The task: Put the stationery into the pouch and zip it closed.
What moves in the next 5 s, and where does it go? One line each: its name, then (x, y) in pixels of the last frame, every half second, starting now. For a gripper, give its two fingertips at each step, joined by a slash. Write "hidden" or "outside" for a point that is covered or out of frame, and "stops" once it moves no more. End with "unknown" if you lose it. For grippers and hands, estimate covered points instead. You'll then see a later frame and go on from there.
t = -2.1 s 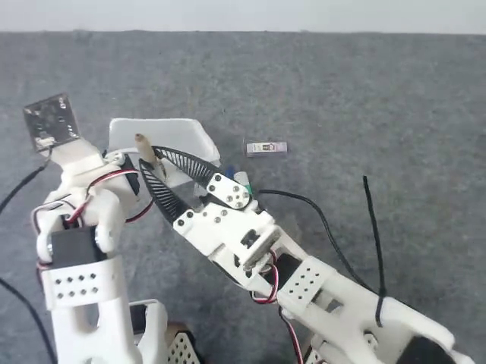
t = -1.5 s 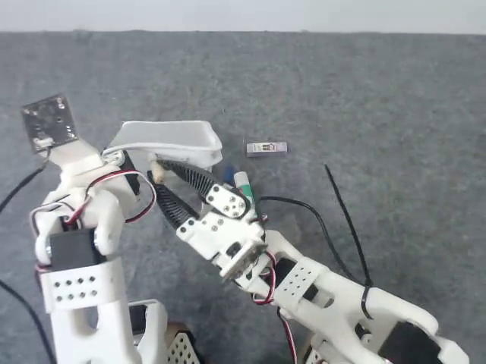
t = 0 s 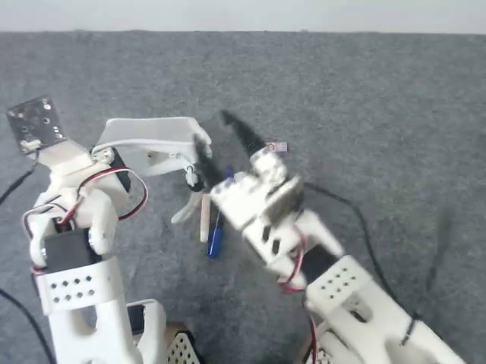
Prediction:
right gripper: (195, 135)/(222, 112) (220, 135)/(246, 122) (245, 135)/(269, 132) (257, 134)/(279, 139) (257, 139)/(278, 144) (257, 142)/(277, 148) (257, 149)/(276, 153) (256, 154)/(276, 157) (259, 152)/(278, 159) (267, 146)/(281, 158) (269, 146)/(280, 157)

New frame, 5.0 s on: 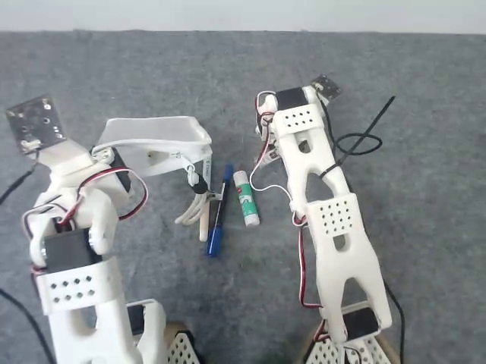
white mesh zipper pouch: (153, 147) (153, 147) (153, 147) (153, 147) (153, 147) (153, 147) (153, 147) (153, 147) (156, 147) (157, 154) (156, 158)
lilac eraser: (272, 154) (270, 151) (269, 154) (260, 154) (253, 165) (258, 172) (251, 167) (239, 159) (218, 137) (188, 127) (171, 137)
right gripper: (269, 146)/(280, 157) (268, 141)/(279, 149) (266, 142)/(278, 148) (256, 142)/(269, 146) (247, 151)/(262, 152) (250, 159)/(267, 159) (239, 160)/(258, 155) (224, 156)/(246, 149) (201, 134)/(225, 127) (174, 125)/(197, 116) (159, 137)/(177, 125)

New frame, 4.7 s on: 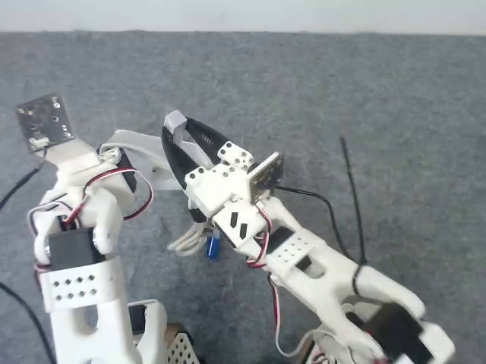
white mesh zipper pouch: (156, 159) (156, 157) (156, 153) (158, 148) (159, 144) (160, 146) (160, 147) (154, 147) (147, 148) (143, 148) (143, 147)
lilac eraser: (176, 128) (168, 143) (162, 155) (159, 163) (158, 168) (162, 163) (166, 157) (159, 158) (152, 159) (147, 159) (147, 158)
left gripper: (119, 152)/(124, 149) (119, 152)/(124, 149) (119, 152)/(124, 149) (119, 152)/(124, 149) (119, 152)/(124, 149) (120, 152)/(124, 149) (120, 152)/(125, 149) (114, 152)/(118, 150) (107, 152)/(112, 150) (103, 152)/(108, 150) (102, 152)/(107, 150)
right gripper: (164, 127)/(185, 118) (155, 143)/(173, 129) (149, 156)/(164, 140) (146, 165)/(160, 149) (145, 172)/(159, 155) (155, 169)/(170, 151) (166, 165)/(180, 147) (186, 156)/(199, 144) (206, 147)/(218, 140) (222, 146)/(234, 142) (227, 158)/(243, 153)

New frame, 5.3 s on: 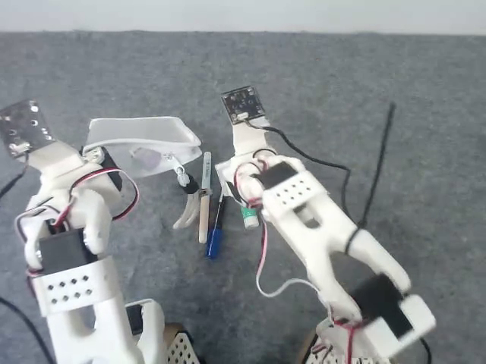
green and white glue stick: (245, 200) (245, 200) hidden hidden (278, 193) (274, 195) (256, 206) (242, 230) (220, 213) (209, 190) (200, 168)
right gripper: (228, 167)/(248, 161) (230, 179)/(252, 173) (241, 181)/(260, 175) (253, 183)/(269, 177) (266, 182)/(280, 177) (262, 186)/(276, 180) (241, 195)/(256, 188) (223, 220)/(238, 210) (202, 211)/(220, 196) (191, 190)/(213, 173) (183, 168)/(208, 151)

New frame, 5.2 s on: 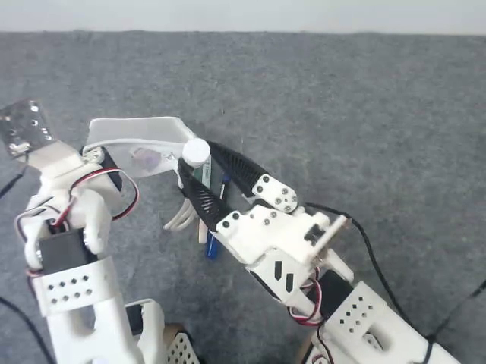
white mesh zipper pouch: (143, 147) (145, 149) (147, 151) (148, 152) (147, 152) (148, 153) (149, 154) (139, 155) (123, 155) stops
green and white glue stick: (197, 159) (176, 152) (155, 147) (152, 150) (145, 155) (137, 154) (130, 154) (118, 154) (104, 155) stops
left gripper: (102, 152)/(107, 150) (106, 152)/(110, 150) (110, 153)/(114, 150) (111, 153)/(115, 151) (111, 153)/(115, 151) (109, 154)/(113, 151) (107, 154)/(112, 152) (98, 155)/(102, 152) (83, 156)/(88, 153) stops
right gripper: (179, 159)/(207, 142) (160, 153)/(184, 137) (142, 150)/(161, 134) (143, 153)/(160, 133) (150, 156)/(171, 129) (170, 157)/(192, 132) (190, 159)/(212, 136) (201, 158)/(224, 141) (207, 157)/(230, 147) (211, 163)/(233, 158) (215, 172)/(236, 169)

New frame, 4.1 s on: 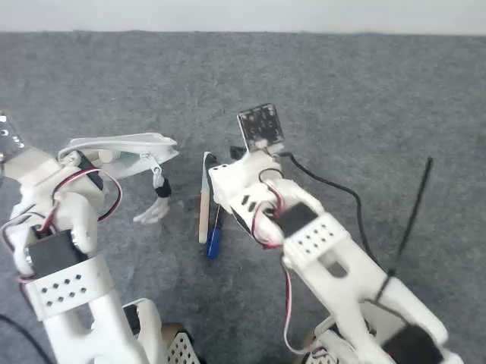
white mesh zipper pouch: (120, 155) (120, 155) (120, 155) (120, 155) (120, 155) (120, 155) (127, 155) (149, 153) (166, 154) stops
green and white glue stick: (101, 155) (101, 155) (101, 155) (101, 155) (101, 155) (101, 155) (109, 154) (130, 152) (146, 152) stops
blue and black marker: (219, 212) (219, 212) (219, 212) (220, 213) (238, 215) (241, 211) (247, 202) (251, 220) (234, 201) (212, 189) (198, 172)
left gripper: (80, 156)/(85, 153) (80, 156)/(85, 153) (80, 156)/(85, 153) (80, 156)/(85, 153) (80, 156)/(85, 153) (80, 156)/(85, 153) (87, 154)/(91, 151) (107, 150)/(112, 148) (124, 149)/(128, 147) stops
right gripper: (208, 156)/(232, 149) (212, 165)/(234, 160) (216, 174)/(236, 171) (221, 180)/(234, 180) (231, 179)/(239, 178) (234, 172)/(242, 171) (241, 158)/(250, 158) (240, 170)/(251, 168) (230, 161)/(242, 158) (213, 168)/(230, 161) (199, 159)/(218, 149)

